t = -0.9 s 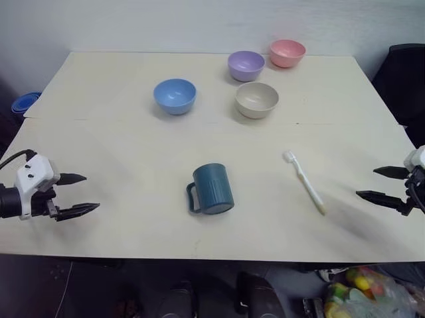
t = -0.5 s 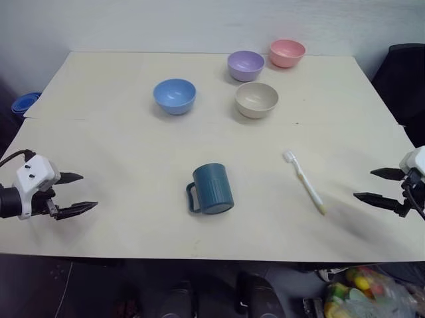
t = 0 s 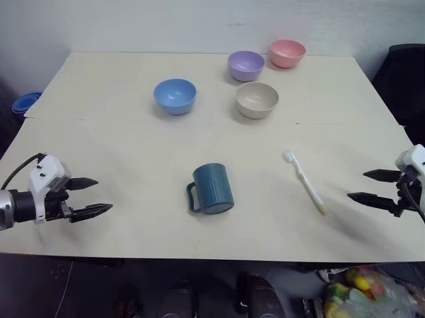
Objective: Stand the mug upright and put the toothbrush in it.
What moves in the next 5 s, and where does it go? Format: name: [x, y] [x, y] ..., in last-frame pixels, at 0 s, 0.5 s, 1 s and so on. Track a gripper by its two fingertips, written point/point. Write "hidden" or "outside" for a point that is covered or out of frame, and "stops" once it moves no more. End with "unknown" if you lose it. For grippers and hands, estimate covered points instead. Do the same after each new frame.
teal mug: [212, 189] [215, 189] [215, 189] [216, 188] [218, 188] [217, 189] [216, 191] [218, 170] [218, 164] [218, 159] [212, 159]
white toothbrush: [305, 182] [309, 184] [308, 184] [310, 184] [312, 185] [312, 185] [311, 184] [312, 185] [314, 186] [315, 187] [311, 184]
left gripper: [98, 182]/[113, 205] [138, 172]/[152, 194] [169, 192]/[175, 199] [195, 190]/[195, 194] [203, 191]/[203, 196] [202, 190]/[201, 195] [200, 188]/[198, 192] [199, 165]/[200, 171] [192, 156]/[199, 165] [181, 147]/[197, 160] [150, 165]/[159, 199]
right gripper: [363, 174]/[347, 195] [322, 175]/[310, 204] [303, 178]/[297, 205] [297, 179]/[291, 207] [295, 177]/[288, 205] [294, 177]/[286, 204] [294, 177]/[285, 204] [290, 170]/[281, 197] [287, 161]/[276, 187] [286, 154]/[274, 179] [296, 158]/[274, 170]

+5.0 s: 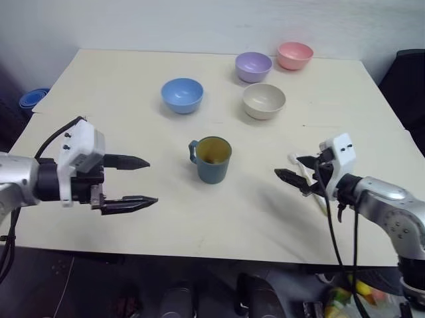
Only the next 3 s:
teal mug: [212, 159] [205, 160] [203, 160] [200, 160] stops
white toothbrush: [311, 184] [305, 182] [264, 130] [209, 84] [177, 117] [178, 141] [179, 141]
left gripper: [150, 165]/[159, 199] [163, 170]/[161, 215] [139, 154]/[143, 194] [117, 140]/[127, 174] [106, 117]/[125, 151] [111, 110]/[130, 146] [98, 141]/[110, 174]
right gripper: [296, 158]/[274, 170] [302, 167]/[286, 173] [259, 117]/[250, 121] [202, 72]/[198, 74] [171, 105]/[165, 109] [183, 102]/[159, 115] [295, 150]/[294, 181]

